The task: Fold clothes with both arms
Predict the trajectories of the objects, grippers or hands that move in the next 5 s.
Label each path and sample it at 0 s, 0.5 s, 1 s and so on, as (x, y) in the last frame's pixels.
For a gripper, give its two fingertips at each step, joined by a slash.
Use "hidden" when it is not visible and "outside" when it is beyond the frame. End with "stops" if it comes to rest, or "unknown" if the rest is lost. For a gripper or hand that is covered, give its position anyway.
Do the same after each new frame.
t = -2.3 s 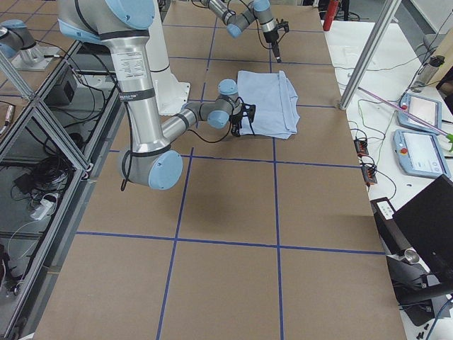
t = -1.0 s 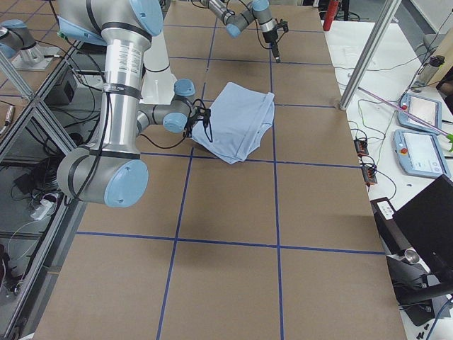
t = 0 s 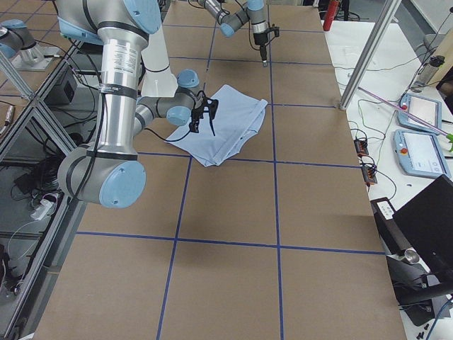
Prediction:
light blue shirt: (220, 126) (220, 126) (220, 126) (220, 126) (220, 126) (227, 120) (234, 114) (243, 108) (256, 106) stops
robot's left gripper: (266, 62)/(266, 67) (238, 75)/(242, 79) (224, 81)/(230, 87) (220, 84)/(226, 90) (221, 87)/(225, 91) (224, 89)/(224, 89) (241, 83)/(241, 83) (267, 78)/(267, 78) (289, 83)/(289, 83) (296, 85)/(296, 86) (296, 77)/(298, 83)
robot's right gripper: (200, 120)/(196, 132) (234, 102)/(231, 119) (242, 105)/(240, 121) (245, 100)/(242, 116) (245, 99)/(243, 115) (245, 99)/(243, 115) (245, 99)/(243, 115) (245, 99)/(243, 115) (245, 100)/(243, 115) stops

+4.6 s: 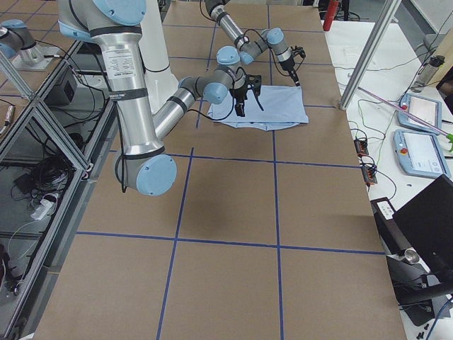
robot's left gripper: (296, 84)/(297, 86) (292, 74)/(295, 81) (282, 61)/(282, 67) (278, 59)/(279, 65) (278, 60)/(278, 66) stops
robot's right gripper: (245, 101)/(243, 116) (246, 102)/(244, 116) (241, 100)/(241, 112) (225, 102)/(229, 111) (218, 104)/(222, 110) (216, 108)/(221, 113) (216, 111)/(220, 116) (218, 113)/(218, 114) (217, 113)/(217, 114) (215, 112)/(217, 115) (213, 114)/(216, 117)

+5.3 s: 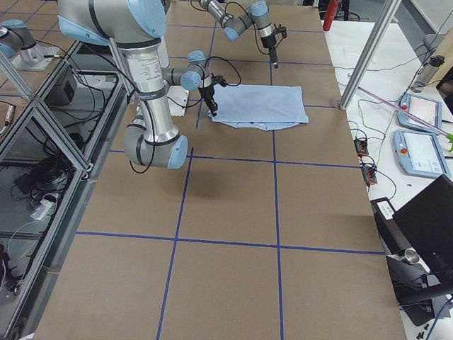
light blue shirt: (259, 107) (259, 107) (259, 107) (257, 109) (254, 111) (251, 113) stops
robot's right gripper: (213, 114)/(215, 117) (217, 113)/(217, 114) (215, 122)/(215, 122) (207, 130)/(207, 131) (219, 117)/(219, 125) (231, 110)/(233, 120) (238, 115)/(242, 124) (232, 122)/(236, 133) (226, 127)/(230, 137) stops

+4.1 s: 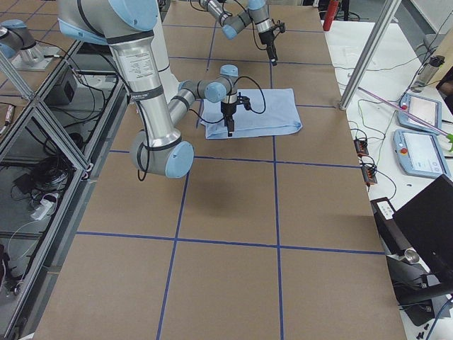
robot's left gripper: (276, 62)/(275, 66) (276, 62)/(275, 66) (276, 62)/(275, 66) (276, 62)/(275, 66) (276, 62)/(275, 66) (276, 62)/(275, 66) (274, 62)/(273, 66) (249, 70)/(252, 73) (218, 80)/(223, 85) (204, 87)/(210, 94) (202, 89)/(207, 95)
robot's right gripper: (226, 127)/(229, 136) (224, 128)/(228, 137) (223, 129)/(227, 138) (225, 130)/(229, 139) (231, 136)/(235, 145) (240, 135)/(244, 144) (248, 118)/(252, 129) (243, 106)/(247, 118) (239, 98)/(241, 111) stops

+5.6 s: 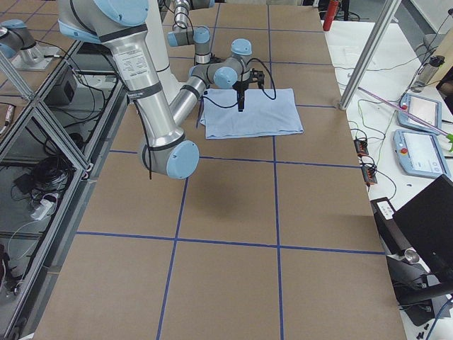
robot's right gripper: (239, 98)/(240, 111) (239, 98)/(240, 111) (232, 100)/(230, 113) (219, 103)/(212, 114) (212, 108)/(204, 118) (209, 114)/(201, 124) (207, 117)/(199, 127) (206, 117)/(198, 127) (205, 118)/(199, 126) (205, 118)/(199, 125) (204, 120)/(203, 121)

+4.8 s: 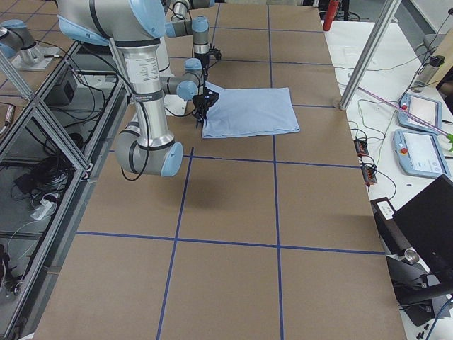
light blue shirt: (248, 111) (247, 110) (245, 109) (236, 104) (238, 104) (241, 105) (248, 106) (256, 106) stops
robot's left gripper: (203, 86)/(203, 86) (203, 86)/(203, 86) (203, 82)/(203, 83) (194, 71)/(194, 71) (192, 68)/(192, 68) (217, 68)/(217, 69) (240, 71)/(240, 71) (271, 77)/(272, 77) (285, 70)/(290, 75) (284, 63)/(288, 69) (283, 61)/(287, 67)
robot's right gripper: (204, 120)/(202, 123) (205, 118)/(204, 119) (206, 109)/(205, 110) (201, 97)/(200, 97) (198, 93)/(198, 94) (221, 95)/(221, 96) (246, 97)/(245, 98) (274, 108)/(273, 109) (290, 104)/(285, 115) (281, 101)/(276, 112) (270, 107)/(268, 116)

